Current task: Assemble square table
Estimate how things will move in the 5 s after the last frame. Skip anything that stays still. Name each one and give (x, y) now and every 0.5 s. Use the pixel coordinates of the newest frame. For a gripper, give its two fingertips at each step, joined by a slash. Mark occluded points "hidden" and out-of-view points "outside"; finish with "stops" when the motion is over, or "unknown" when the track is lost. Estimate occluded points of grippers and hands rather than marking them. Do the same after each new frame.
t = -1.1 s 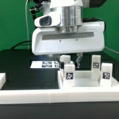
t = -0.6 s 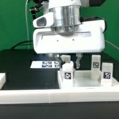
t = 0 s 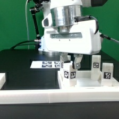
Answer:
white table leg with tags: (70, 75) (70, 75) (70, 75) (70, 75) (70, 75) (70, 75) (69, 75) (67, 75) (65, 75) (66, 75) (67, 75)
white square tabletop with attached legs: (88, 80) (88, 80) (88, 80) (88, 80) (88, 80) (88, 80) (88, 80) (87, 80) (86, 80) (86, 80) (87, 80)
gripper: (69, 67)/(75, 68) (70, 67)/(74, 69) (67, 66)/(76, 69) (63, 66)/(80, 68) (60, 67)/(82, 68) (58, 68)/(80, 66) (64, 67)/(74, 67) (62, 67)/(72, 67) (61, 66)/(70, 67) (61, 65)/(81, 66) (65, 63)/(86, 64)

